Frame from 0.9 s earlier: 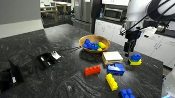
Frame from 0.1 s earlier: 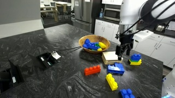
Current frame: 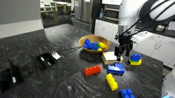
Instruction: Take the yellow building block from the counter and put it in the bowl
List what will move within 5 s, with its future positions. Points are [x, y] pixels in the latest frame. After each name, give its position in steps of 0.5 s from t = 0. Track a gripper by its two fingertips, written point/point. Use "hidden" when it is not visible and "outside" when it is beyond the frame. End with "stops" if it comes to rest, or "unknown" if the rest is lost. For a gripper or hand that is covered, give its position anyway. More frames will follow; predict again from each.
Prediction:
long yellow building block: [112, 82] [112, 82] [112, 82] [112, 82] [113, 81] [114, 81] [115, 80] [111, 67] [109, 46] [106, 38] [103, 40]
black robot gripper: [118, 61]/[127, 56] [116, 63]/[126, 59] [113, 68]/[124, 64] [113, 85]/[126, 81] [113, 85]/[124, 81] [113, 84]/[121, 81] [113, 83]/[118, 81] [110, 70]/[114, 68] [108, 48]/[112, 47] [104, 39]/[108, 38] [99, 42]/[105, 40]

